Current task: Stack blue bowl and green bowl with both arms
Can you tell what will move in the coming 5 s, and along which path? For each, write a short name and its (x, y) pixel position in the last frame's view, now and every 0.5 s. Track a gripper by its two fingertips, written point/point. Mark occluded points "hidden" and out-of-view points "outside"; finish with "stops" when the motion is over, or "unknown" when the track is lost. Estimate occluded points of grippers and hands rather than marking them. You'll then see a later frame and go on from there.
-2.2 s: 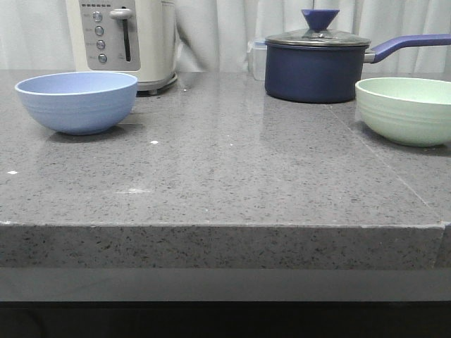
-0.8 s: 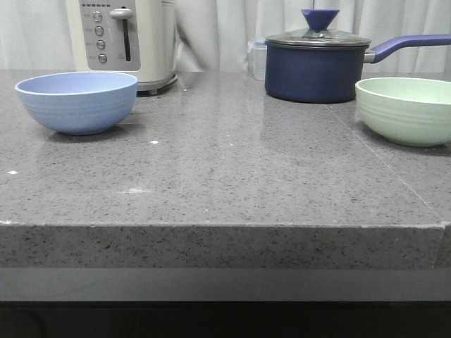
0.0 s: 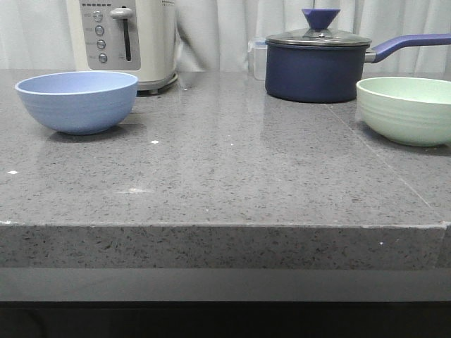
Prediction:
green bowl: (414, 111) (414, 111) (414, 111) (414, 111) (417, 111) (401, 89) (328, 71) (241, 101) (242, 110) stops
right gripper: outside outside outside outside (448, 102)/(450, 106) (430, 81)/(438, 86) (356, 65)/(375, 69) (272, 92)/(289, 93) (272, 99)/(293, 99) (290, 103)/(307, 106) (308, 107)/(321, 113)

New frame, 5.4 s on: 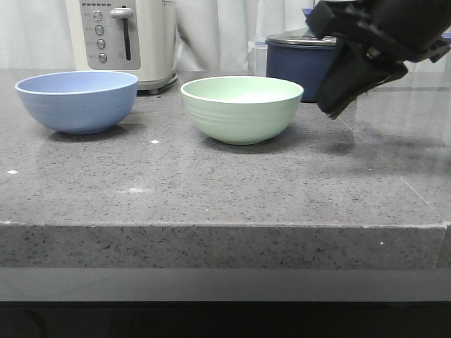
blue bowl: (77, 102) (77, 102) (77, 102) (77, 102) (77, 102) (78, 92) (95, 57) (157, 62) (219, 66) (243, 78) (242, 84)
left gripper: outside outside outside outside (56, 80)/(44, 82) (52, 85)/(21, 98) (63, 49)/(33, 55) (125, 53)/(97, 57) (188, 58)/(160, 59) (213, 70)/(188, 69) (203, 44)/(167, 42)

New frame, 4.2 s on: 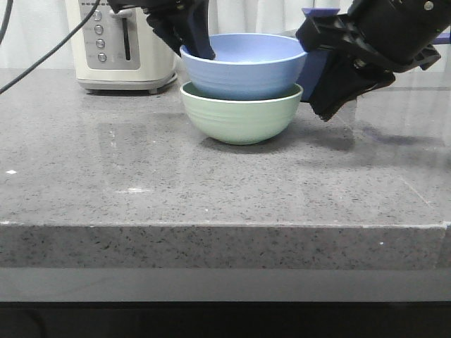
blue bowl: (244, 68) (242, 84) stops
left gripper: (212, 59)/(185, 59) (213, 76)/(189, 74) (197, 23)/(153, 23) outside outside outside outside outside outside outside outside

